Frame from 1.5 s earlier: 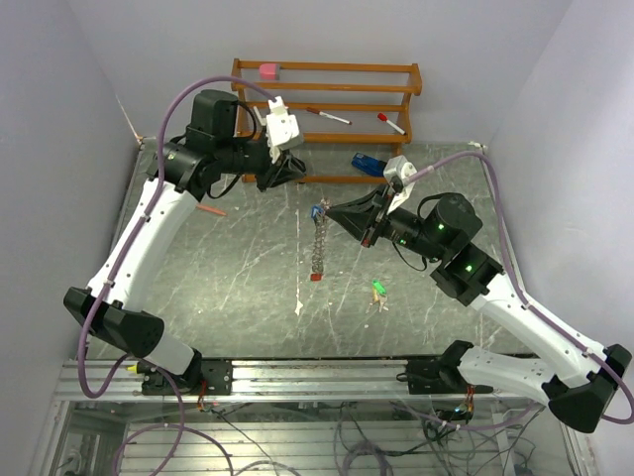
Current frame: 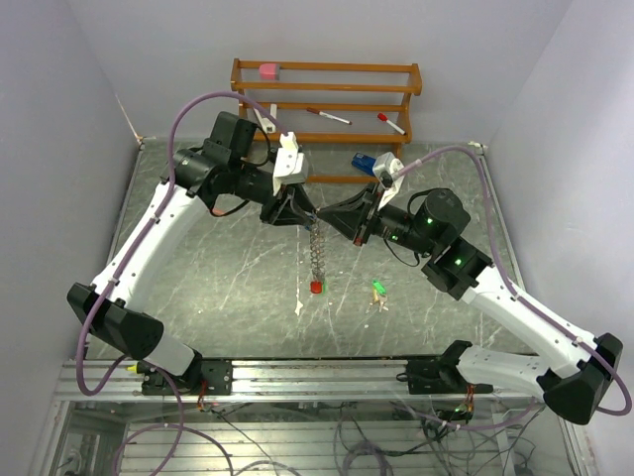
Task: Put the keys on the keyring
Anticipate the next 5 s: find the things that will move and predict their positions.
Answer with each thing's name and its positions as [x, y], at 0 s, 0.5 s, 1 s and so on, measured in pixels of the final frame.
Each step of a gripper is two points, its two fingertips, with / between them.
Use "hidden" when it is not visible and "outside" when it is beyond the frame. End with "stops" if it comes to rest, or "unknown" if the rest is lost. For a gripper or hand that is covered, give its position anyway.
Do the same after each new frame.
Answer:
large metal keyring with colored tags: [317, 252] [319, 252] [318, 250] [310, 253] [316, 251] [312, 254] [297, 258] [304, 231] [319, 209] [332, 229] [343, 252]
robot's left gripper: [316, 211]/[314, 224] [313, 219]/[313, 219] [310, 219]/[310, 219] [310, 219]/[310, 219] [311, 215]/[311, 215] [310, 217]/[310, 217] [297, 233]/[297, 233] [302, 204]/[302, 204] [325, 197]/[325, 197] [349, 230]/[349, 230] [360, 256]/[360, 256]
robot's right gripper: [318, 211]/[318, 210] [320, 212]/[321, 211] [320, 215]/[321, 214] [316, 218]/[317, 218] [318, 222]/[318, 221] [314, 230]/[327, 214] [345, 223]/[373, 214] [356, 238]/[385, 236] [370, 233]/[400, 233] [372, 238]/[402, 238] [376, 242]/[407, 244]

